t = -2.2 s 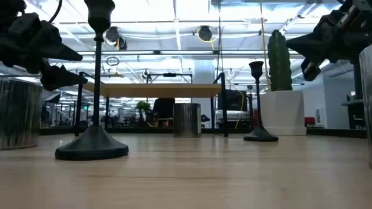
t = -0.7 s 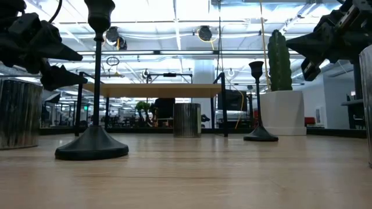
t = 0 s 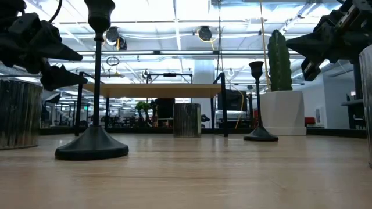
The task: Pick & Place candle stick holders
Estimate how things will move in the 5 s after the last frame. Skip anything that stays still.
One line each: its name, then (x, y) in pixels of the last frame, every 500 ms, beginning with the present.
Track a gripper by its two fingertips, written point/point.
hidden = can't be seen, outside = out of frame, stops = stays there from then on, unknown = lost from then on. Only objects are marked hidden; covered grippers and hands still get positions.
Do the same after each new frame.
robot's left gripper: (88, 81)/(82, 59) (90, 34)/outside (57, 42)/(62, 10) (22, 45)/(39, 19) outside/(18, 24) (3, 54)/(14, 29) (6, 56)/(13, 32) (6, 70)/(15, 57) (5, 80)/(14, 74) (1, 88)/(13, 82) outside
robot's right gripper: (287, 46)/(287, 47) (287, 46)/(287, 46) (287, 46)/(287, 46) (287, 46)/(287, 46) (287, 44)/(287, 44) (287, 42)/(287, 42) (288, 38)/(287, 38) stops

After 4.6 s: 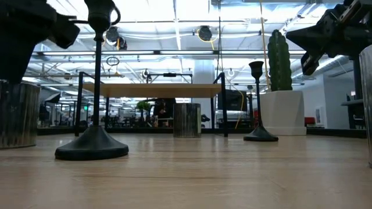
shiny metal can: (6, 114) (6, 115) (5, 115) (5, 115) (5, 115) (5, 115) (6, 115) (7, 115) (18, 115) (33, 116) (37, 117)
robot's left gripper: outside/(11, 87) outside outside outside outside/(6, 71) outside outside outside/(0, 110) (20, 118)/(34, 111) (40, 107)/(50, 101) (44, 113)/(56, 109)

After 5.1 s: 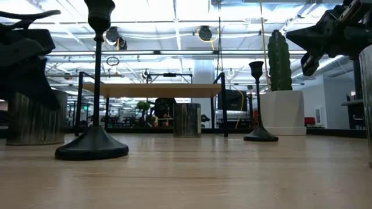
shiny metal can: (37, 117) (39, 117) (41, 116) (72, 84) (103, 53) (127, 31) (127, 53) (125, 65) (120, 69) (118, 71) (118, 73)
robot's left gripper: (46, 113)/(59, 110) (53, 113)/(69, 111) (58, 116)/(73, 112) (63, 98)/(79, 87) (107, 50)/(125, 33) (128, 36)/(148, 27) (123, 55)/(142, 53) (122, 67)/(141, 67) (118, 69)/(137, 70) (115, 70)/(134, 72) (114, 71)/(133, 73)

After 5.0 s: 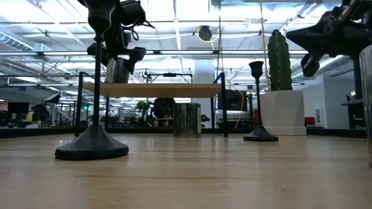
robot's left gripper: (114, 71)/(133, 73) (114, 72)/(133, 73) (114, 72)/(133, 74) (112, 66)/(132, 66) (122, 46)/(139, 38) (139, 19)/outside (166, 37)/(183, 11) (182, 69)/(203, 56) (198, 79)/(223, 59) (166, 92)/(194, 79) (162, 101)/(190, 90)

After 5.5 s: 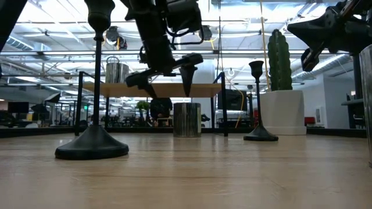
shiny metal can with label: (187, 120) (187, 120) (187, 120) (187, 120) (184, 120) (174, 120) stops
robot's left gripper: (161, 106)/(187, 95) (160, 109)/(185, 99) (156, 110)/(181, 101) (151, 113)/(177, 105) (143, 114)/(171, 108) (127, 106)/(157, 101) (138, 93)/(167, 87) (149, 95)/(178, 90) (151, 95)/(181, 89) (151, 94)/(181, 88) (144, 99)/(174, 95)

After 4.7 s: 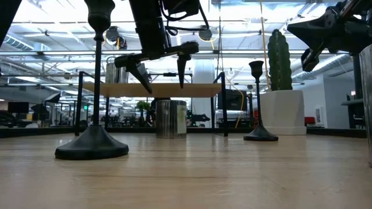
shiny metal can with label: (171, 120) (171, 120) (169, 120) (165, 120) (164, 120) (164, 120) (164, 120) (164, 120) (164, 120) (164, 116) (163, 112)
robot's left gripper: (152, 92)/(181, 87) (136, 107)/(167, 103) (136, 106)/(166, 101) (120, 103)/(150, 102) (119, 103)/(149, 103) (120, 102)/(150, 103) (120, 102)/(150, 103) (122, 102)/(151, 103) (124, 102)/(150, 103) (131, 106)/(146, 107) (141, 107)/(143, 107)

